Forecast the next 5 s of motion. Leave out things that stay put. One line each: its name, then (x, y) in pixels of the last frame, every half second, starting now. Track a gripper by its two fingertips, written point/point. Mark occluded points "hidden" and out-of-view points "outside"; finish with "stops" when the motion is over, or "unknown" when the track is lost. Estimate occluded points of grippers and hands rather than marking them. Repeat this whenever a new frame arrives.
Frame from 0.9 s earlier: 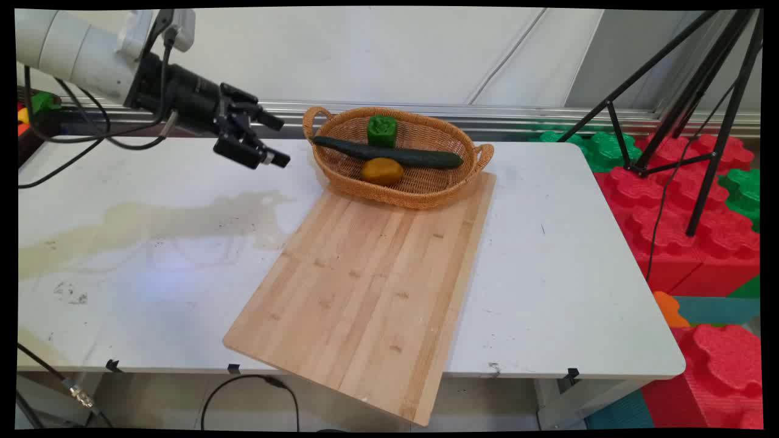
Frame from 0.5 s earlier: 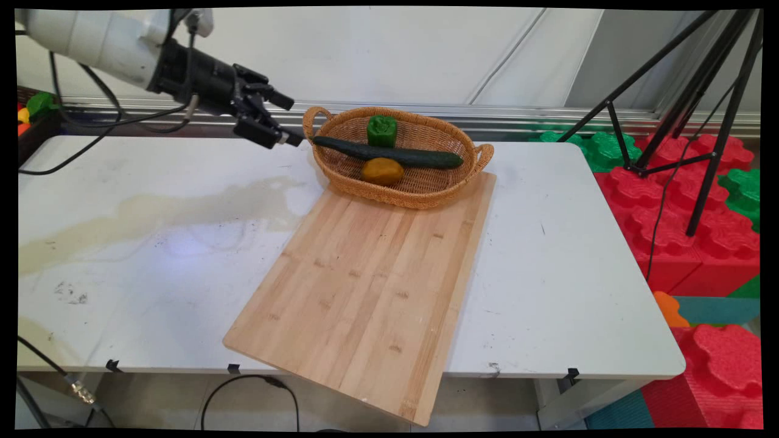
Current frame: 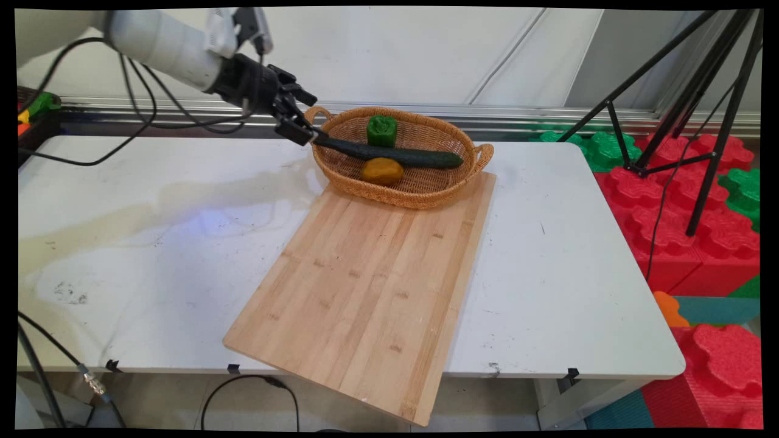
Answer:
green cucumber: (389, 153) (389, 153) (389, 153) (389, 153) (389, 153) (388, 150) (382, 139) (375, 129) (367, 133) (357, 150) (347, 166)
robot gripper: (319, 135)/(316, 100) (337, 145)/(334, 108) (342, 153)/(343, 117) (348, 160)/(352, 125) (350, 161)/(355, 134) (349, 153)/(351, 138) (342, 144)/(343, 129) (334, 135)/(334, 120) (324, 142)/(322, 126) (309, 163)/(306, 145) (295, 183)/(291, 165)

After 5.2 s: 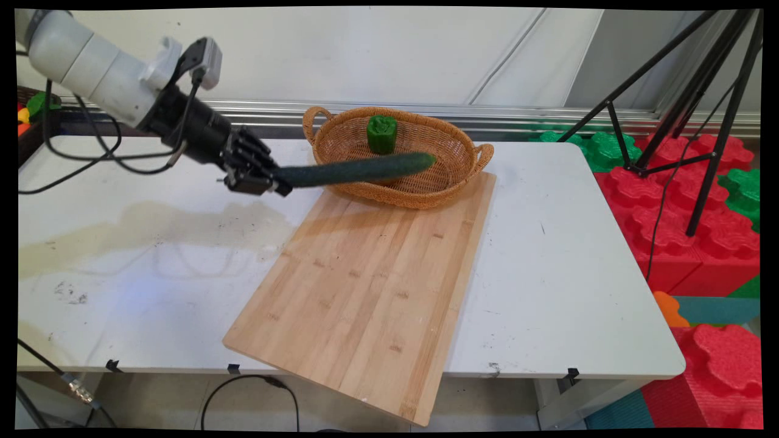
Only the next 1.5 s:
green cucumber: (343, 173) (349, 201) (354, 229) (358, 248)
robot gripper: (290, 191)/(285, 173) (299, 219)/(294, 201) (308, 247)/(303, 229) (314, 265)/(309, 248)

